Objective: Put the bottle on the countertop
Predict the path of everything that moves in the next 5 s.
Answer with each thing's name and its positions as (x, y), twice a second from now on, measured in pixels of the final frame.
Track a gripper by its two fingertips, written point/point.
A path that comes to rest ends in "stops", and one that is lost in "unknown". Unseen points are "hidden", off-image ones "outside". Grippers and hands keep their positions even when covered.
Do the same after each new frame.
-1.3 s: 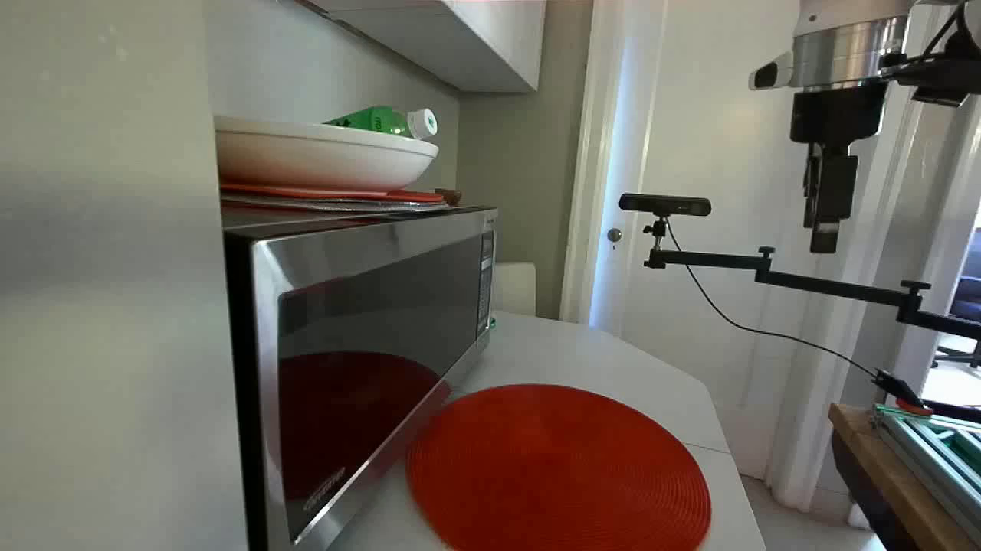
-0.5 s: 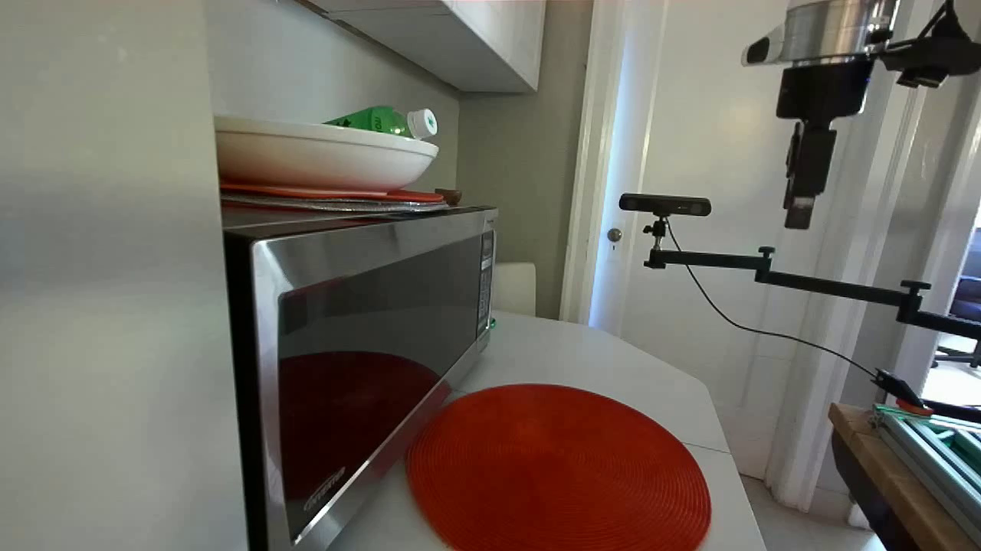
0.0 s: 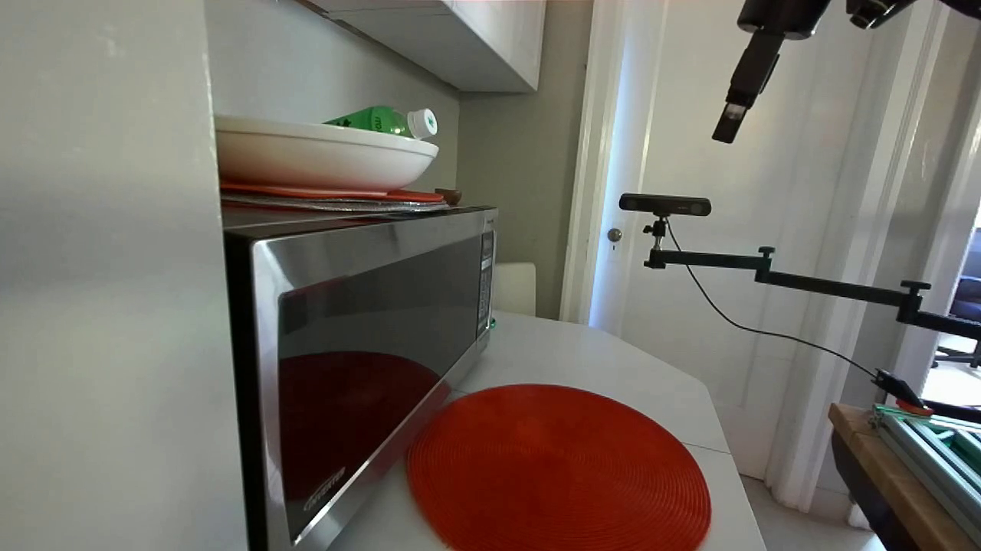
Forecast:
gripper: (724, 138)/(721, 142) (701, 132)/(698, 134) (671, 97)/(663, 93) (604, 65)/(591, 46) (562, 67)/(547, 44) (531, 67)/(513, 45) (511, 84)/(490, 64) (502, 83)/(481, 63) (491, 87)/(468, 69) (486, 91)/(462, 73) (477, 111)/(452, 97)

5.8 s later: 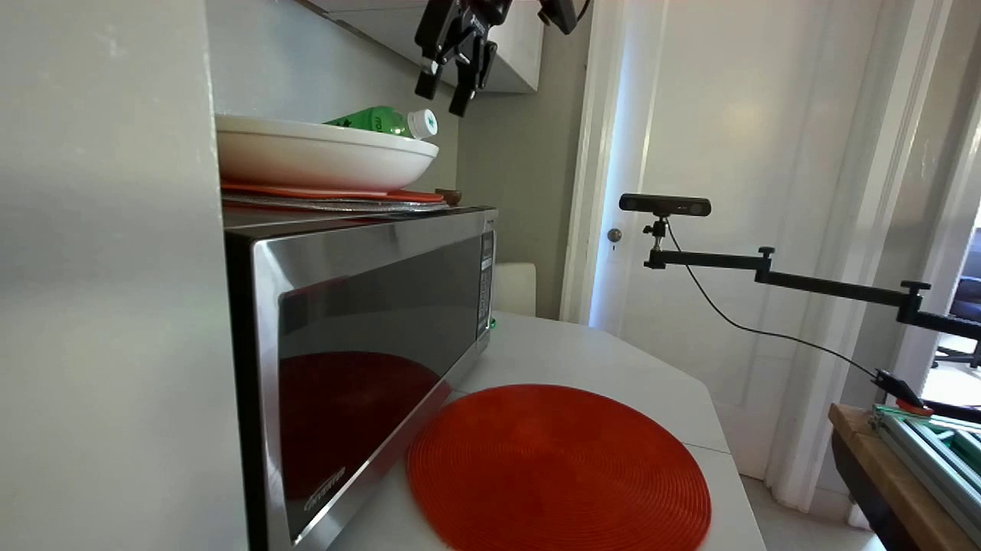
green tea bottle: (365, 135) (364, 135) (363, 136) (362, 136) (373, 127) (412, 101) (443, 83) (472, 74) (517, 79) (564, 155) (567, 261)
gripper: (455, 114)/(426, 100) (442, 119)/(411, 105) (430, 128)/(399, 116) (416, 135)/(402, 130) (421, 125)/(407, 120) (472, 48)/(462, 37) (496, 34)/(487, 22) (519, 28)/(510, 16) outside (594, 90)/(591, 78) (572, 199)/(568, 196)

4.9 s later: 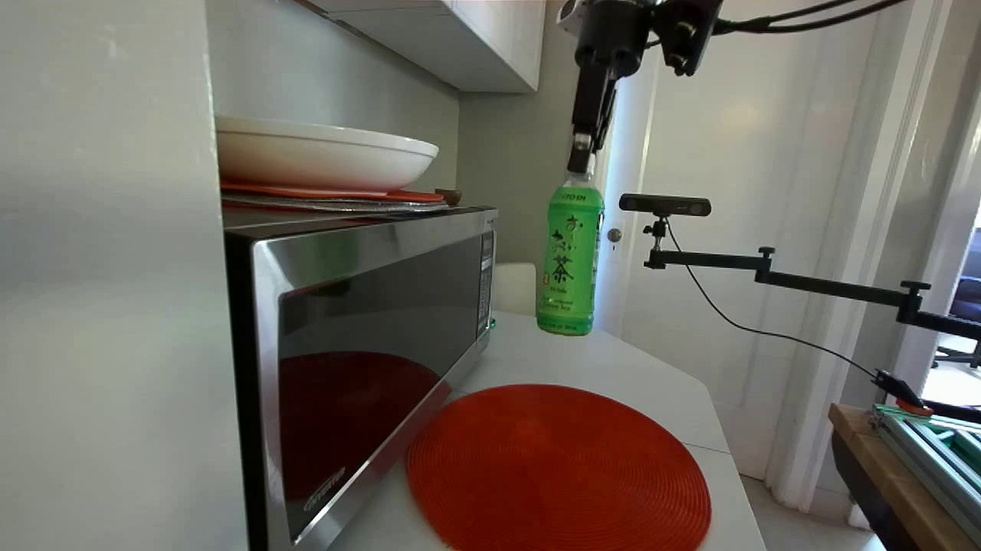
green tea bottle: (572, 251) (554, 289) (547, 312) (565, 322) (582, 323) stops
gripper: (581, 178)/(578, 173) (564, 224)/(560, 224) (558, 252)/(553, 255) (578, 267)/(572, 270) (596, 274)/(587, 275) (602, 278)/(591, 279) (601, 278)/(588, 279) (607, 269)/(579, 270) (582, 232)/(561, 234) (571, 218)/(571, 226) (546, 253)/(561, 284)

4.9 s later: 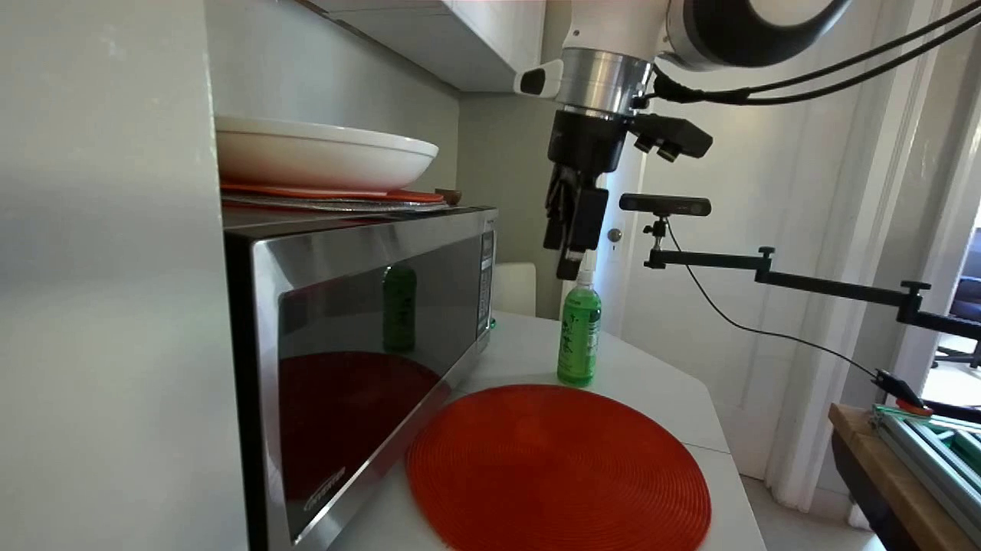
gripper: (550, 249)/(565, 278) (545, 292)/(565, 327) (545, 306)/(564, 338) (550, 361)/(574, 401) (530, 403)/(552, 448) (510, 425)/(534, 472) (510, 428)/(534, 475) (523, 437)/(547, 484) (518, 446)/(540, 492) (518, 460)/(526, 478) (524, 478)/(526, 482)

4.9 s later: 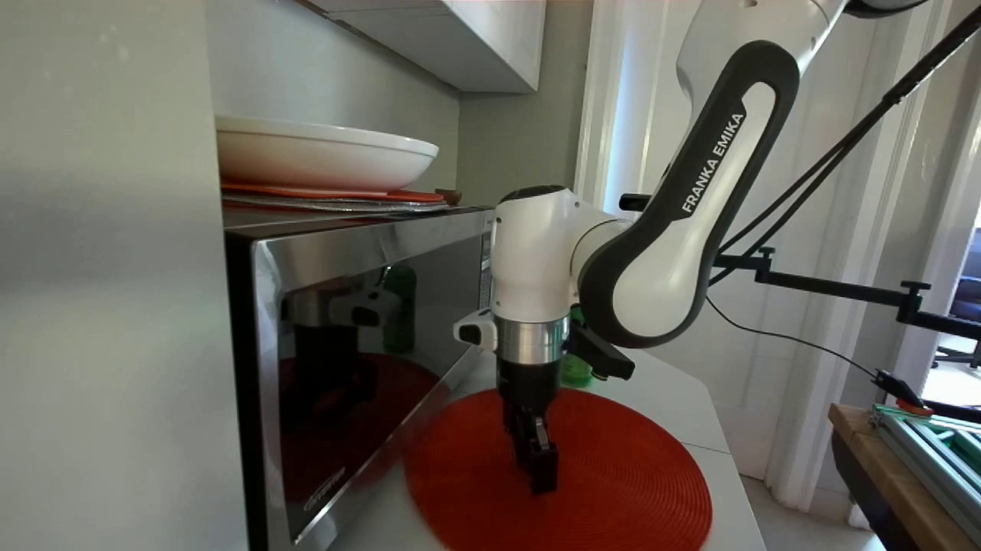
gripper: (526, 479)/(526, 480) (499, 463)/(516, 495) (494, 465)/(533, 527) (494, 496)/outside (511, 523)/outside (523, 541)/outside (531, 431)/(583, 498) (581, 323)/(604, 362) (594, 279)/(597, 300) (580, 218)/(569, 226) (560, 122)/(544, 118)

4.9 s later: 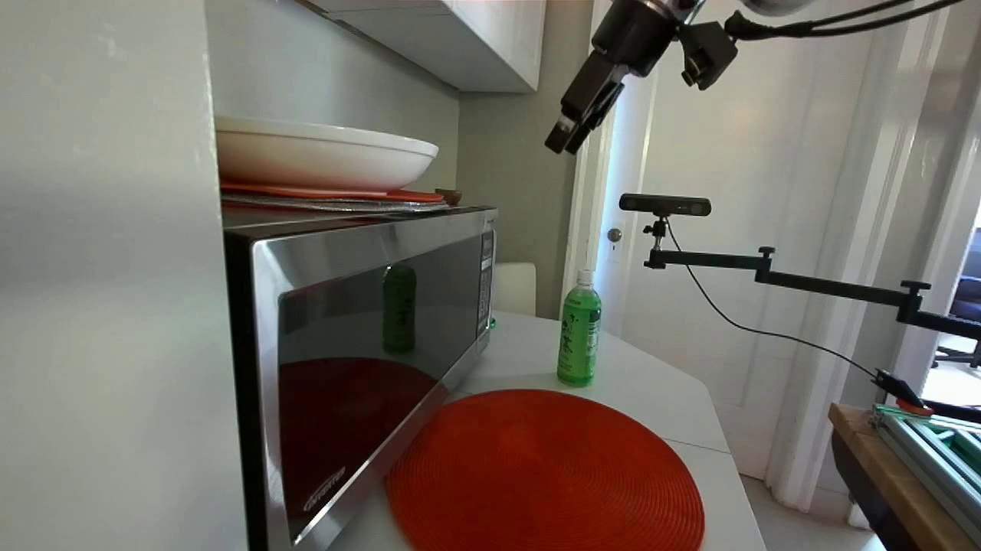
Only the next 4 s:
gripper: (566, 149)/(552, 149) (544, 56)/(524, 41) (489, 29)/(464, 13) (436, 39)/(409, 28) (417, 55)/(393, 45) (402, 68)/(391, 65) (397, 74)/(396, 74) (403, 77)/(395, 74) (444, 119)/(432, 115)

